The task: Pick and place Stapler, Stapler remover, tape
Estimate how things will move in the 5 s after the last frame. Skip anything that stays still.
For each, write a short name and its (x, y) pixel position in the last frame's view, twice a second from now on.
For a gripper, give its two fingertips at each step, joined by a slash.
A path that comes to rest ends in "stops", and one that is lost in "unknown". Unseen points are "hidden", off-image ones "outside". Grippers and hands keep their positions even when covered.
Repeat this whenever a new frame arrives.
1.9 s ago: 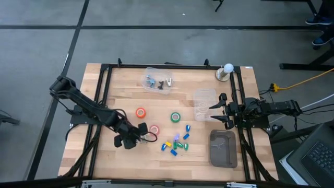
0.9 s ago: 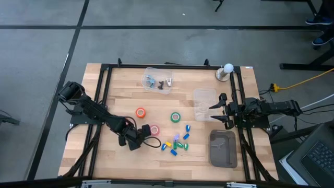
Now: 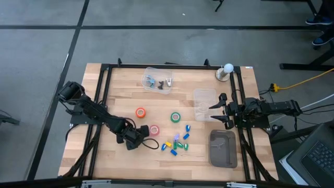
grey staple remover: hidden hidden hidden (155, 131) (165, 113) (168, 93) (168, 77) (162, 76) hidden hidden hidden
robot's left gripper: (141, 137)/(138, 138) (139, 140)/(139, 140) (143, 142)/(143, 142) (152, 134)/(152, 134) (163, 116)/(163, 116) (170, 92)/(170, 92) (169, 79)/(169, 79) (161, 79)/(161, 79) (160, 79)/(160, 80) (162, 78)/(163, 80) (171, 89)/(171, 92)

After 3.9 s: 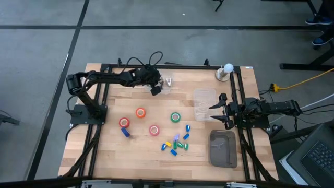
robot's left gripper: (160, 79)/(160, 80) (161, 79)/(161, 81) (170, 86)/(170, 88) (172, 102)/(172, 105) (169, 117)/(168, 119) (171, 133)/(170, 134) (173, 136)/(172, 138) (176, 134)/(175, 135) (174, 136)/(172, 138) stops

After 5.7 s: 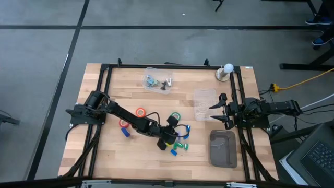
purple staple remover: (178, 137) (187, 127) (185, 100) (180, 82) hidden hidden hidden hidden hidden hidden hidden
clear plastic tub with staple removers: (158, 80) (158, 80) (158, 80) (158, 80) (158, 80) (158, 80) (157, 80) (157, 80) (152, 79) (144, 76) (136, 74)
robot's left gripper: (179, 134)/(179, 134) (186, 125)/(186, 125) (184, 97)/(184, 97) (179, 76)/(179, 76) (165, 75)/(165, 75) (160, 73)/(161, 74) (169, 73)/(170, 77) (178, 87)/(178, 91) (164, 84)/(164, 87) (160, 82)/(160, 84) (180, 79)/(180, 81)

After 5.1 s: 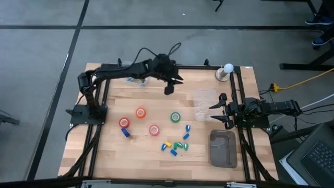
clear plastic container: (206, 104) (206, 104) (206, 104) (206, 104) (206, 104) (206, 104) (206, 104) (189, 101) (172, 97) (169, 96) (169, 96)
robot's left gripper: (183, 81)/(183, 84) (188, 93)/(189, 96) (188, 95)/(189, 98) (188, 95)/(189, 98) (185, 97)/(185, 99) (172, 90)/(173, 93) (162, 88)/(163, 91) (157, 91)/(157, 94) (151, 92)/(151, 95) (149, 84)/(149, 87) (158, 81)/(159, 84)
robot's right gripper: (211, 117)/(209, 108) (211, 109)/(211, 101) (211, 107)/(212, 99) (210, 107)/(210, 99) (203, 105)/(206, 99) (200, 109)/(202, 104) (197, 111)/(199, 106) (181, 106)/(183, 100) (162, 99)/(163, 93) (163, 98)/(163, 92) (185, 104)/(186, 97)

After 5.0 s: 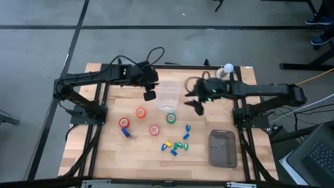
robot's left gripper: (158, 81)/(159, 84) (162, 77)/(163, 80) (163, 76)/(164, 79) (165, 83)/(166, 86) (169, 88)/(170, 91) (169, 88)/(170, 91) (171, 89)/(172, 92) (173, 97)/(174, 100) (175, 115)/(175, 118) (172, 126)/(171, 129) (176, 120)/(175, 125)
robot's right gripper: (185, 104)/(186, 97) (202, 118)/(201, 111) (207, 121)/(205, 114) (209, 122)/(206, 115) (206, 116)/(205, 108) (211, 119)/(209, 111) (211, 115)/(209, 107) stops

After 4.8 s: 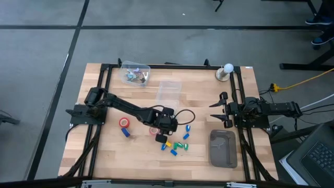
robot's left gripper: (172, 124)/(171, 128) (175, 116)/(175, 122) (173, 121)/(171, 126) (173, 121)/(172, 125) (170, 124)/(170, 126) (167, 133)/(167, 134) (172, 123)/(172, 125) (174, 93)/(174, 95) (172, 92)/(172, 93) (171, 93)/(172, 94) (170, 98)/(170, 99)

